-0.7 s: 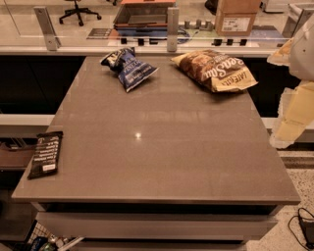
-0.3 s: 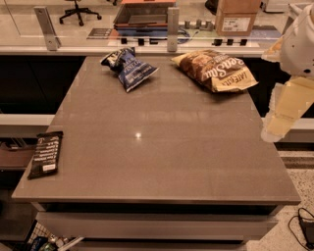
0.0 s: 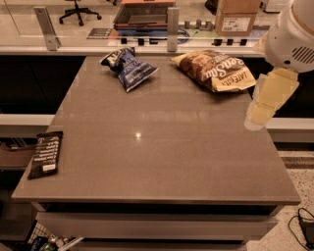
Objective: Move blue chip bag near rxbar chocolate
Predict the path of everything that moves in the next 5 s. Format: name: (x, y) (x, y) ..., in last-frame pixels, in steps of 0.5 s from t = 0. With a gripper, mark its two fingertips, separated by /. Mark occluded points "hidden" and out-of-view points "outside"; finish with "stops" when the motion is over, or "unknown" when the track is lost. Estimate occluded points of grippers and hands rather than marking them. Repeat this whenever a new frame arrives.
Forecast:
robot gripper with yellow fingers: (252, 127)/(248, 123) (229, 109)/(225, 105) (204, 97)/(201, 93) (182, 90)/(180, 86) (168, 87)/(166, 83) (154, 84)/(152, 80) (140, 83)/(139, 78) (127, 81)/(127, 77) (117, 79)/(118, 74) (111, 77)/(113, 72) (112, 77)/(114, 72)

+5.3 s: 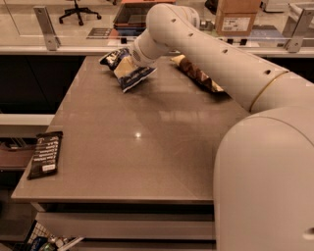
blue chip bag: (128, 69) (126, 67) (125, 66) (124, 63) (121, 58) (118, 57) (118, 66) (116, 84) (110, 99) (100, 118) (91, 135)
robot gripper with yellow fingers: (114, 76)/(115, 72) (117, 75)/(117, 71) (117, 74)/(117, 71) (117, 71)/(117, 68) (117, 64)/(117, 61) (114, 62)/(115, 60) (115, 72)/(116, 69) (113, 89)/(114, 87) (108, 105)/(108, 102) (99, 126)/(99, 123) (90, 148)/(91, 144)

